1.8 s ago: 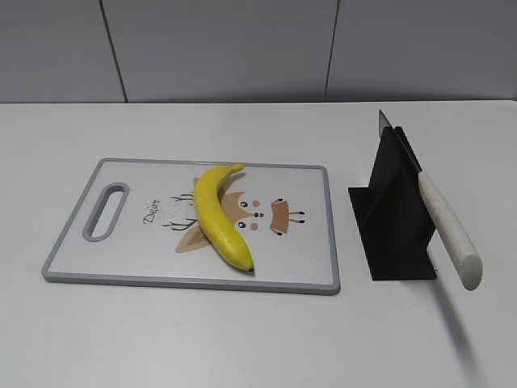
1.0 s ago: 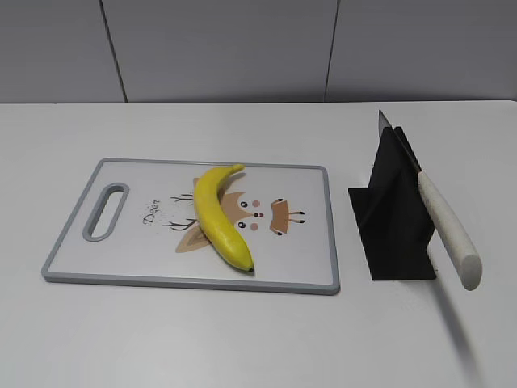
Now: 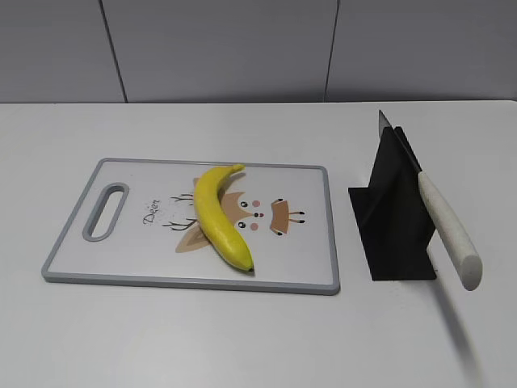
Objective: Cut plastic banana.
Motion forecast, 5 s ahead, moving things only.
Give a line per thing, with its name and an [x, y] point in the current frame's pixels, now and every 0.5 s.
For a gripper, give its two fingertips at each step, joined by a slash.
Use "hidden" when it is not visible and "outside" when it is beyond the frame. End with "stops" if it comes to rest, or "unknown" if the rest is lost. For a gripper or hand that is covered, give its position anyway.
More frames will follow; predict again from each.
white-handled knife: [426, 194] [426, 194] [426, 194] [426, 194] [426, 194] [426, 194] [426, 187] [429, 158] [432, 128] [397, 103] [322, 126]
robot's right gripper: outside outside outside outside [469, 211]/outside [419, 243]/[471, 234] [421, 249]/[452, 245] [431, 231]/[449, 230] [456, 166]/[474, 163] [429, 134]/[440, 124] [367, 141]/[371, 130]

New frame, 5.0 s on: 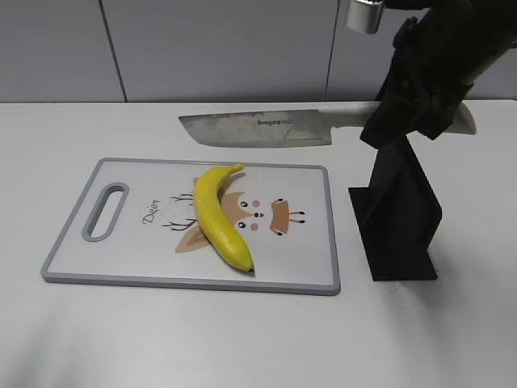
white-handled knife: [322, 126] [268, 128] [253, 131] [238, 135] [233, 152] [236, 176] [244, 182] [241, 138] [253, 127] [289, 106] [341, 58]
robot's left gripper: outside [54, 68]/[69, 116] [144, 105]/[143, 144] [152, 128]/[152, 152] [155, 155]/[155, 155] [164, 200]/[164, 200] [171, 194]/[171, 194] [157, 139]/[157, 139] [164, 117]/[167, 146] [136, 42]/[159, 73] [47, 54]/[85, 79]
robot's right gripper: [367, 141]/[371, 130] [320, 135]/[320, 124] [295, 138]/[294, 128] [288, 145]/[288, 136] [287, 145]/[286, 136] [284, 200]/[284, 192] [292, 204]/[291, 196] [293, 150]/[292, 140] [298, 144]/[298, 135] [331, 119]/[333, 109] [362, 87]/[371, 80]

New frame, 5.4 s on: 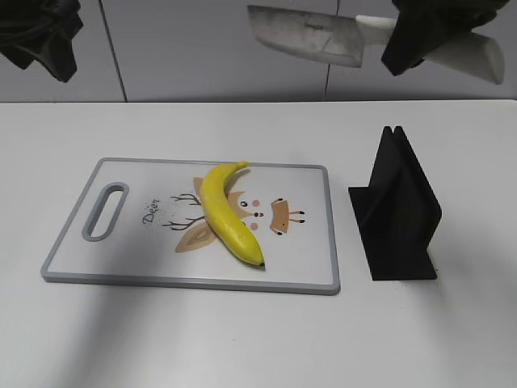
white-handled knife: [374, 43] [434, 66] [447, 129] [448, 139] [449, 148] [444, 160] [434, 174] [424, 190] stops
robot's left gripper: [30, 56]/[73, 77] outside outside outside stops
robot's right gripper: [390, 67]/[403, 62] [436, 89]/[454, 88] [456, 157]/[474, 156] [444, 163]/[462, 164] [450, 158]/[468, 159] [446, 173]/[464, 174] [427, 197]/[444, 198] [393, 205]/[444, 208] [469, 245]/outside outside outside

